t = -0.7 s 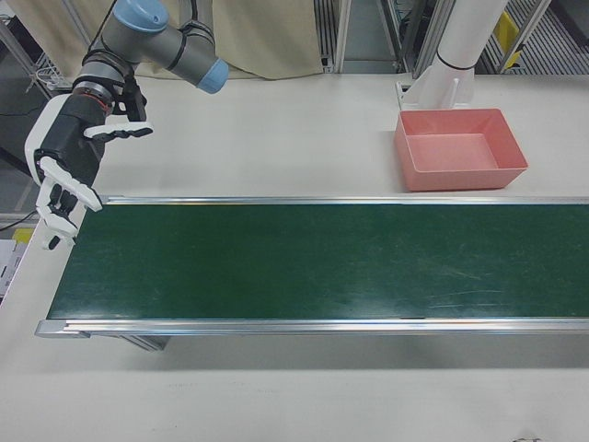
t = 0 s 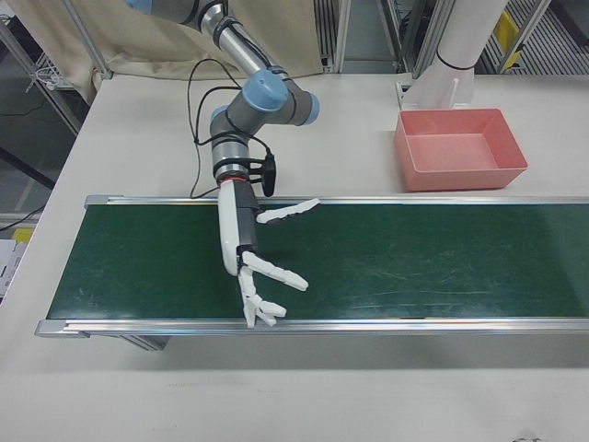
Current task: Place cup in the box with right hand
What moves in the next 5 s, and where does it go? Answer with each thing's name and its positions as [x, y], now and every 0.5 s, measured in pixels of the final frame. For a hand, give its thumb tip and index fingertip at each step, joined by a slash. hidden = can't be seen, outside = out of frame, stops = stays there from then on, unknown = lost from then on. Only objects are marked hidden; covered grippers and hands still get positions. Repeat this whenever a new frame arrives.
blue plastic cup: hidden hidden hidden hidden hidden hidden [579, 250] [540, 249] [492, 249] [439, 249] [384, 249]
five-fingered robot hand: [318, 201]/[306, 286] [339, 199]/[322, 283] [359, 197]/[337, 280] [358, 201]/[337, 285] [356, 204]/[336, 290] [355, 208]/[336, 295] [359, 214]/[339, 296] stops

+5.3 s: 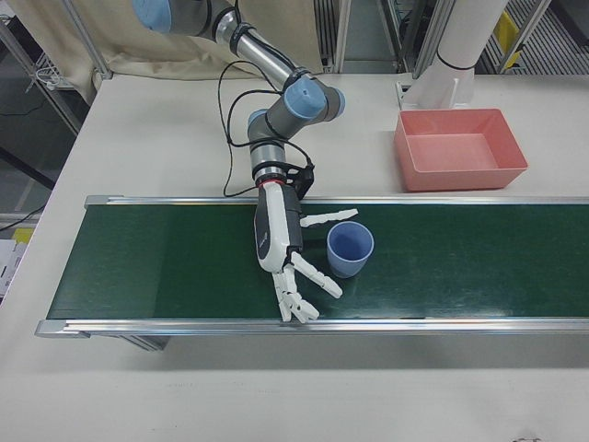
blue plastic cup: [350, 249] [363, 227] [377, 205] [412, 166] [478, 106] [482, 98] [485, 89] [484, 107] [482, 130] [480, 151] [488, 152]
five-fingered robot hand: [356, 212]/[341, 295] [368, 196]/[369, 263] [380, 181]/[398, 232] [412, 147]/[444, 184] [474, 86]/[507, 119] [485, 75]/[509, 110] [495, 64]/[510, 101] [475, 81]/[488, 132] [447, 104]/[462, 172] [410, 125]/[423, 210] [287, 136]/[263, 231]

